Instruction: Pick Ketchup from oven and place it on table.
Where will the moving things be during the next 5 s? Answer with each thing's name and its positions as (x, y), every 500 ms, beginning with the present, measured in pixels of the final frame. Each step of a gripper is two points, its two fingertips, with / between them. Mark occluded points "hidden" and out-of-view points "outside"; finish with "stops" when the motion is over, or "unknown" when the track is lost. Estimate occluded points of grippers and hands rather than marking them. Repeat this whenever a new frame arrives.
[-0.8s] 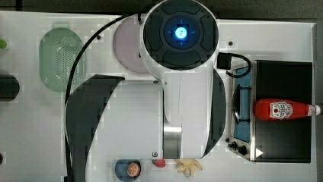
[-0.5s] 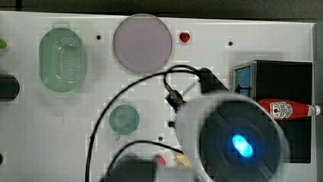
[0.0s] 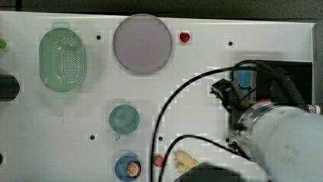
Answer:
red ketchup bottle: (285, 110) (285, 110) (285, 110) (285, 110) (285, 110) hidden hidden hidden (181, 95) hidden (178, 99)
gripper: (246, 125)/(228, 93) (296, 126)/(289, 95) (299, 124)/(298, 97) (280, 124)/(279, 101) (279, 124)/(278, 105) (240, 76)/(232, 56) (140, 85)/(126, 72) (181, 107)/(172, 93) (184, 105)/(173, 90) (180, 99)/(167, 81) (184, 90)/(167, 63)

